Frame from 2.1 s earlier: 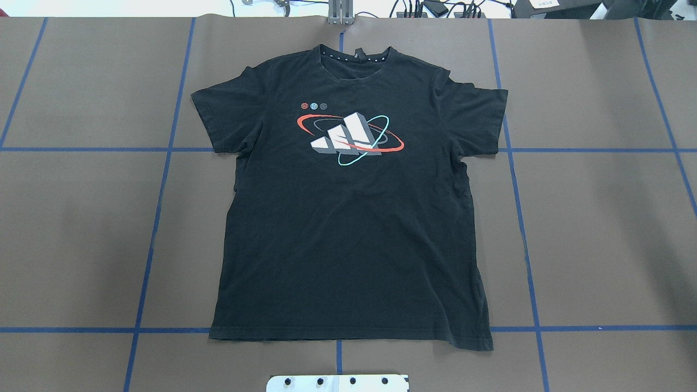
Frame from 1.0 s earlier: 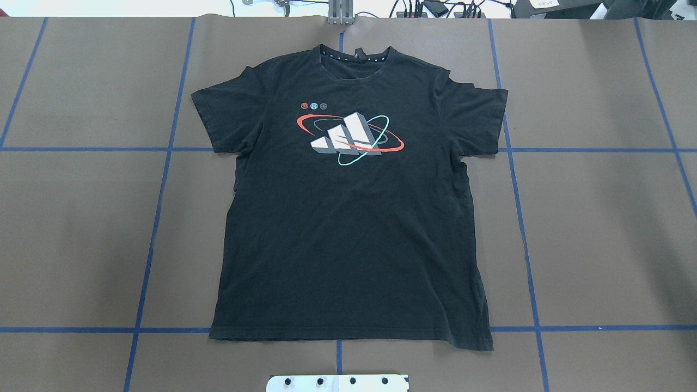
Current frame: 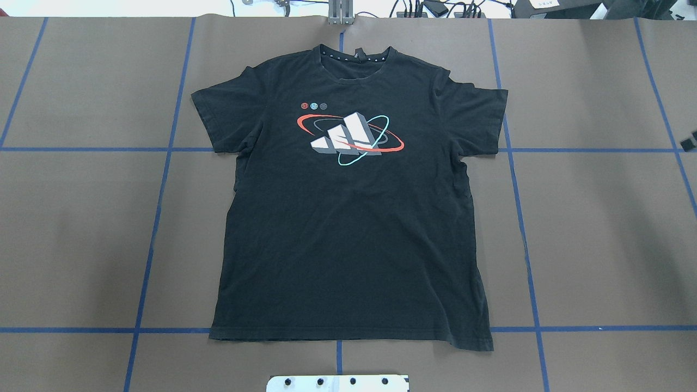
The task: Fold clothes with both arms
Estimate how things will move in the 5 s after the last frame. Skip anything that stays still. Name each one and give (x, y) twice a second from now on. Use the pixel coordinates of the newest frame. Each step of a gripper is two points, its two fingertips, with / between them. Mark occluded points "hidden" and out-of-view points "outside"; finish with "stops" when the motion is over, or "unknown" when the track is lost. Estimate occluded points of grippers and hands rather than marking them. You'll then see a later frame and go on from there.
robot's right gripper: (684, 148)/outside (593, 95)/(627, 88) (533, 94)/(566, 87) (509, 86)/(538, 81) (498, 84)/(525, 82) (496, 92)/(519, 90) (502, 93)/(506, 92) (492, 83)/(493, 83) (481, 82)/(481, 82) (418, 93)/(418, 93) (395, 101)/(395, 101)

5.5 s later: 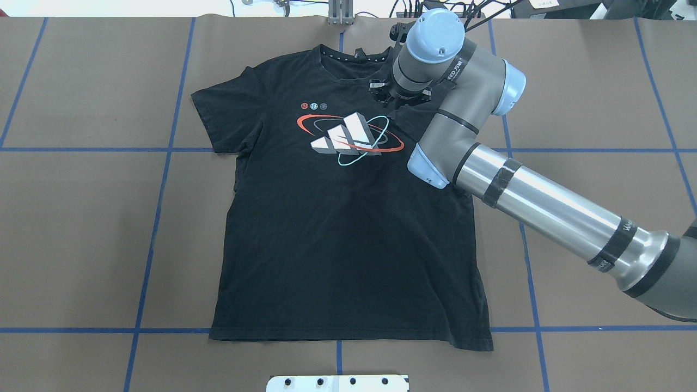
robot's left gripper: outside (98, 74)/(132, 84) (159, 83)/(188, 92) (174, 92)/(194, 96) (188, 97)/(205, 99) (189, 95)/(205, 96) (190, 95)/(203, 96) (198, 93)/(198, 93) (219, 74)/(219, 74) (282, 83)/(282, 83) (294, 87)/(294, 87)
robot's right gripper: (386, 104)/(394, 105) (378, 110)/(414, 116) (419, 142)/(459, 149) (436, 151)/(476, 157) (440, 153)/(480, 159) (442, 153)/(482, 160) (445, 156)/(485, 162) (447, 157)/(487, 163) (451, 159)/(491, 165) (457, 163)/(497, 168) (461, 162)/(501, 166)

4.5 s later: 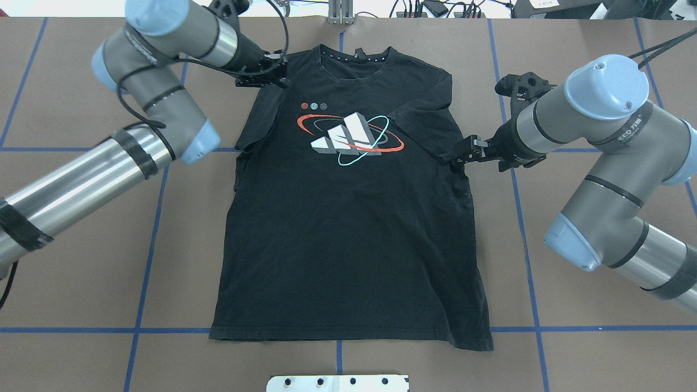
robot's left gripper: (285, 84)/(285, 84) (294, 87)/(294, 87) (293, 85)/(315, 76) (269, 104)/(302, 89) (253, 115)/(284, 101) (254, 120)/(285, 106) (249, 125)/(281, 112) (248, 126)/(280, 113) (246, 129)/(277, 116) stops
robot's right gripper: (458, 163)/(498, 167) (461, 162)/(501, 166) (457, 163)/(497, 172) (422, 212)/(460, 233) (441, 274)/(480, 298) (461, 313)/(495, 338) (473, 339)/(504, 363) stops

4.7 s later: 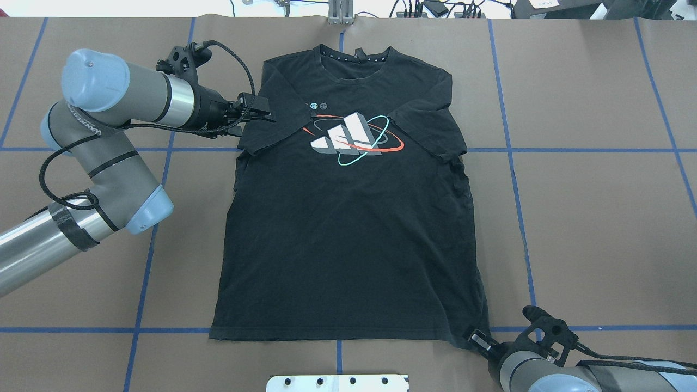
robot's left gripper: (243, 132)/(274, 118) (240, 132)/(271, 119) (238, 132)/(270, 119) (238, 132)/(269, 119) (210, 155)/(241, 141) (214, 240)/(244, 217) (215, 310)/(249, 289) (199, 325)/(232, 307) (200, 335)/(231, 319) (204, 337)/(230, 324) (217, 332)/(221, 329)
robot's right gripper: (474, 336)/(502, 358) (477, 337)/(503, 357) (486, 345)/(488, 346) (486, 342)/(487, 342) (495, 343)/(496, 344) (500, 347)/(500, 348) stops

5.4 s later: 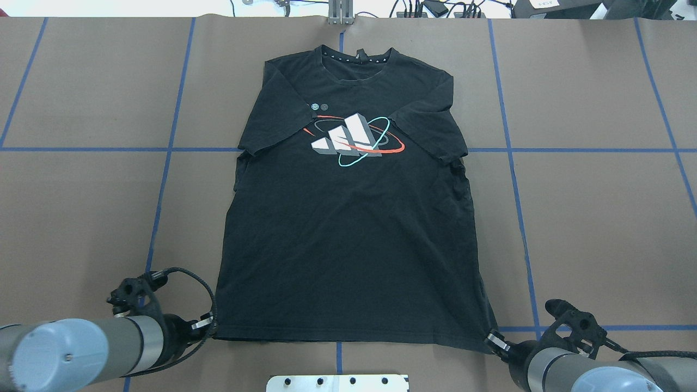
black printed T-shirt: (353, 201) (346, 214) (345, 204) (345, 191) (344, 178) (342, 165) (340, 153) (337, 147) stops
robot's left gripper: (213, 330)/(214, 329) (195, 340)/(195, 340) (192, 353)/(193, 352) (219, 303)/(219, 302) (211, 193)/(211, 193) (179, 147)/(179, 147) (198, 113)/(198, 113) (210, 87)/(210, 87) (202, 77)/(214, 71) (189, 73)/(219, 56) (182, 78)/(211, 61)
robot's right gripper: (498, 349)/(499, 349) (496, 353)/(497, 354) (500, 373)/(500, 374) (505, 325)/(506, 326) (479, 226)/(480, 227) (493, 157)/(494, 157) (475, 118)/(476, 119) (464, 105)/(465, 106) (448, 90)/(460, 98) (447, 89)/(478, 113) (450, 138)/(476, 169)

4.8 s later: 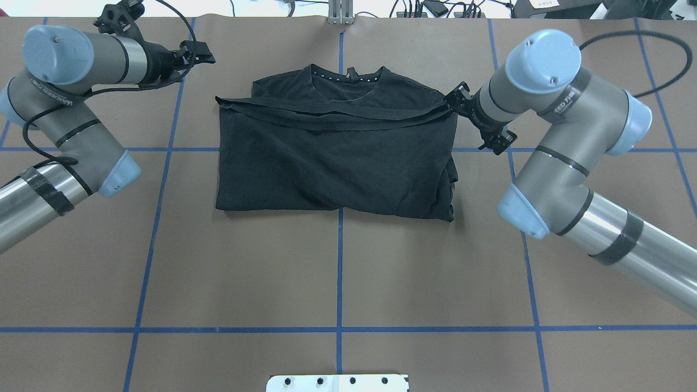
robot's left gripper: (183, 77)/(212, 60) (182, 79)/(211, 61) (181, 79)/(211, 61) (177, 81)/(207, 64) (172, 85)/(201, 68) (169, 86)/(199, 69) (166, 89)/(196, 72) (164, 89)/(194, 72) (164, 88)/(194, 72) stops
robot's right gripper: (452, 118)/(480, 148) (455, 172)/(481, 204) (442, 204)/(467, 231) (438, 217)/(458, 238) (447, 230)/(448, 230) (454, 224)/(454, 224) (450, 213)/(454, 217) (438, 200)/(463, 225) (438, 201)/(460, 223) (437, 200)/(455, 218) (437, 200)/(449, 212)

